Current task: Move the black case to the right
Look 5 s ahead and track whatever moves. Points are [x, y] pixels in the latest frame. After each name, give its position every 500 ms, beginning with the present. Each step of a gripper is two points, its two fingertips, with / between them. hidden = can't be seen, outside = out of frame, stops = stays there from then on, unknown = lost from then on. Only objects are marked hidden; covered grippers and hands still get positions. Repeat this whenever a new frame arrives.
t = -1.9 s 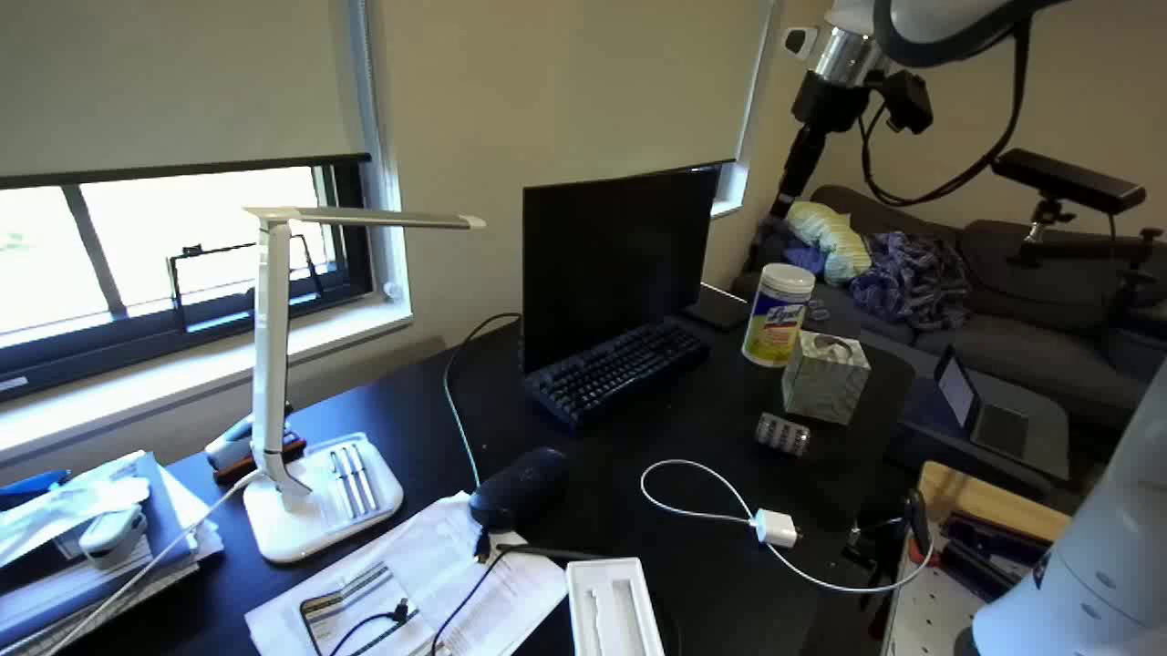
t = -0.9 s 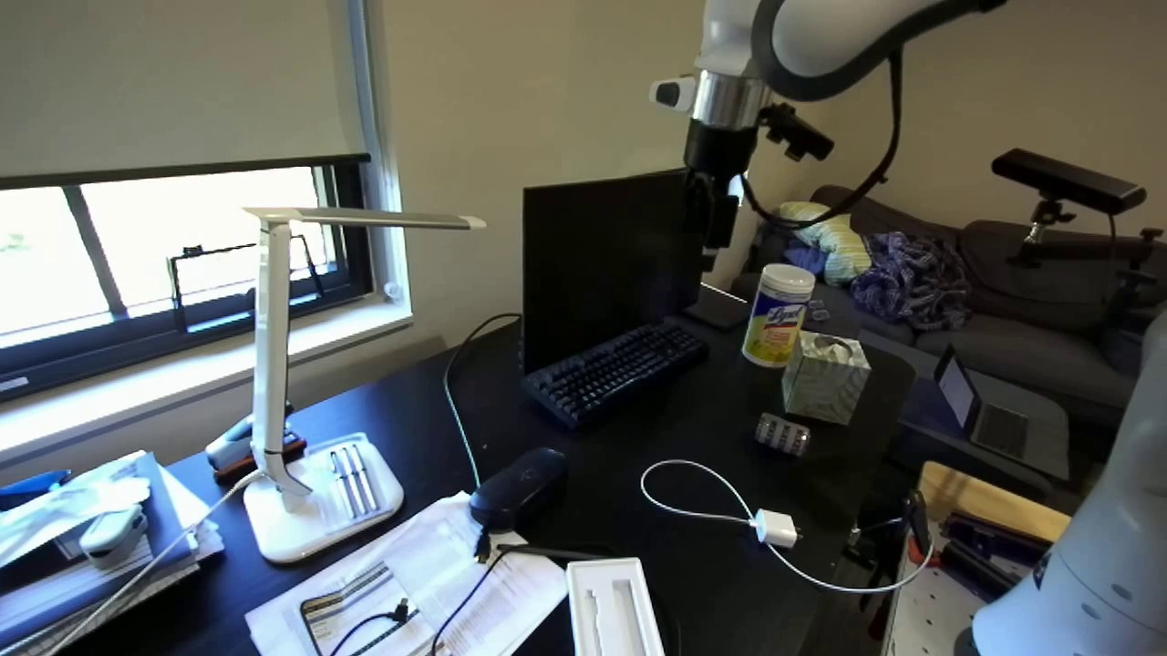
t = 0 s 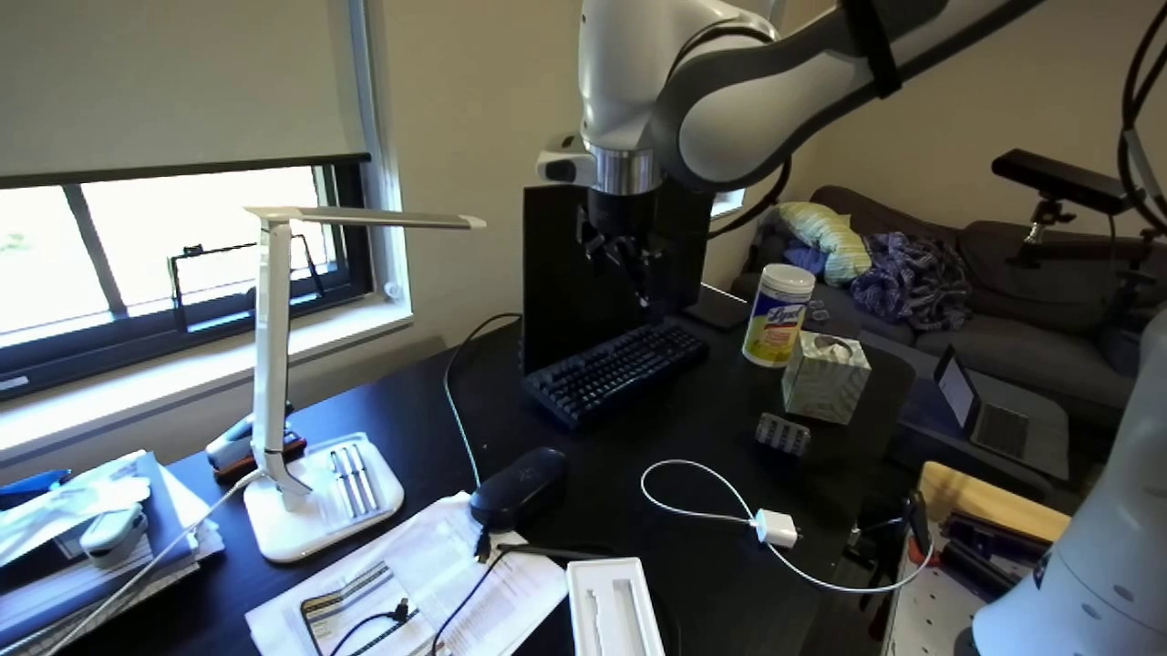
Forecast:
black robot gripper: [596, 281]/[645, 315] [586, 287]/[641, 321] [542, 335]/[602, 359] [521, 365]/[582, 386] [501, 394]/[561, 414] [487, 429]/[547, 447] [494, 466]/[551, 483] [497, 475]/[552, 494] [500, 472]/[553, 493] [503, 463]/[555, 484] [505, 462]/[556, 484]

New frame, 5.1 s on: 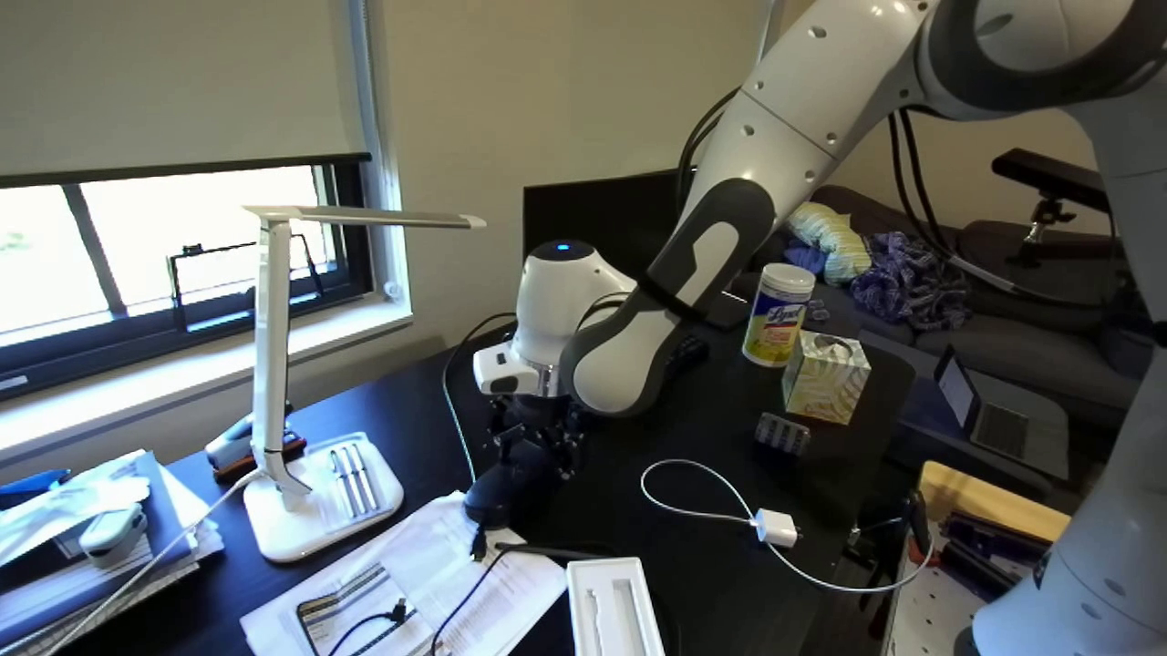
black robot gripper: [505, 465]/[556, 487] [503, 465]/[554, 487] [503, 465]/[554, 487] [504, 460]/[556, 480] [500, 453]/[556, 471] [488, 446]/[550, 465] [484, 445]/[544, 463] [482, 447]/[542, 465] [480, 449]/[541, 467] [480, 452]/[537, 470] [481, 456]/[533, 474]

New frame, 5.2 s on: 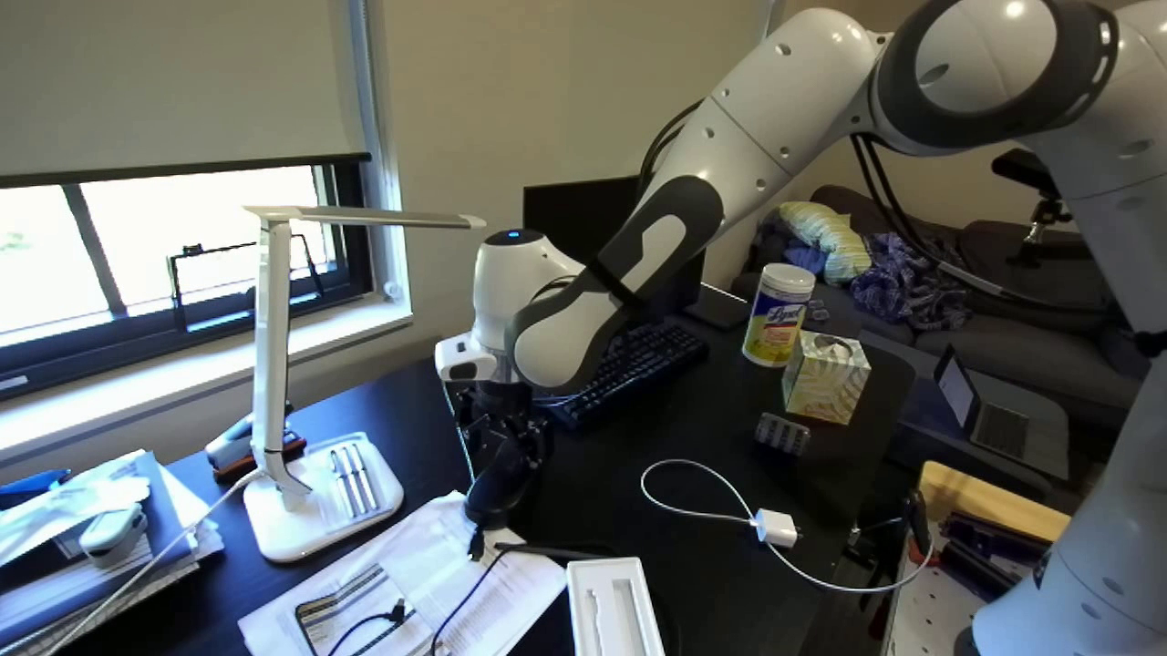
black case: [503, 483] [503, 483] [508, 485] [513, 488] [518, 490] [527, 485] [536, 479] [549, 471] [568, 456] [594, 433] [639, 417]
black robot gripper: [481, 457]/[531, 476] [481, 457]/[529, 476] [490, 461]/[536, 479] [499, 465]/[544, 483] [509, 468]/[552, 487] [519, 462]/[562, 481] [529, 456]/[572, 476] [544, 448]/[585, 467] [562, 434]/[603, 454] [589, 414]/[624, 437] [640, 401]/[669, 427]

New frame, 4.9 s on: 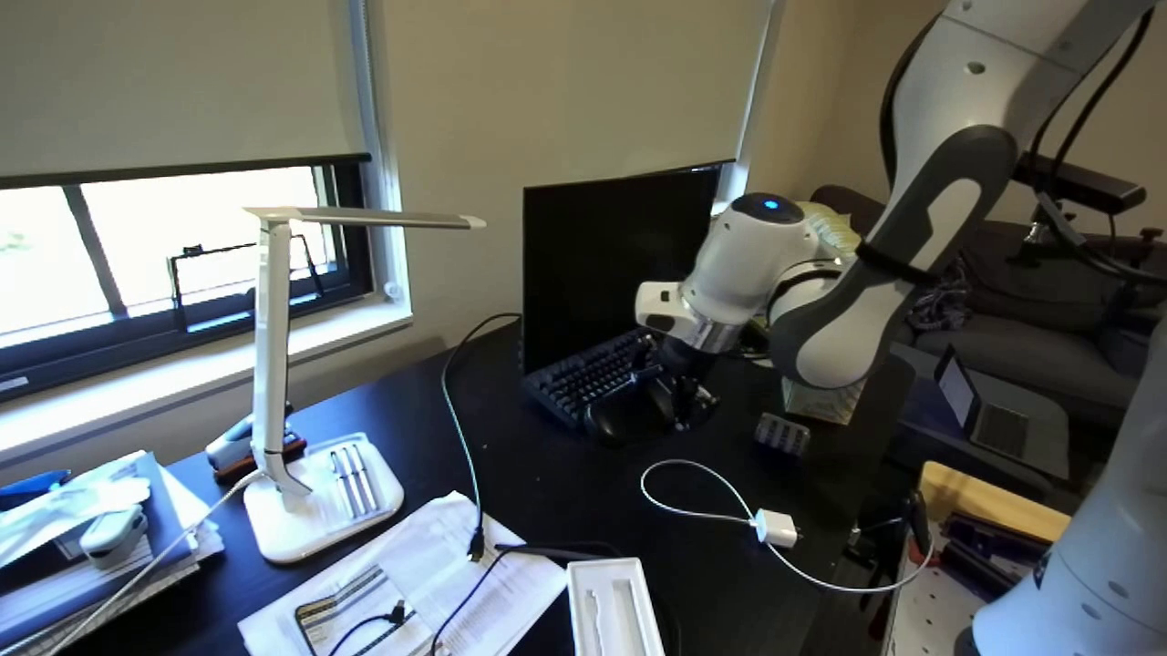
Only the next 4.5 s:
black case: [636, 412] [647, 431] [658, 450] [670, 433] [678, 432] [694, 423] [702, 435] [706, 447] stops
black robot gripper: [636, 395]/[666, 421] [650, 417]/[677, 443] [664, 439]/[689, 465] [684, 422]/[698, 448] [695, 421]/[697, 446] [710, 414]/[703, 438] [717, 428]/[710, 451] [716, 438]/[705, 462] [710, 425]/[694, 448] [704, 405]/[687, 428]

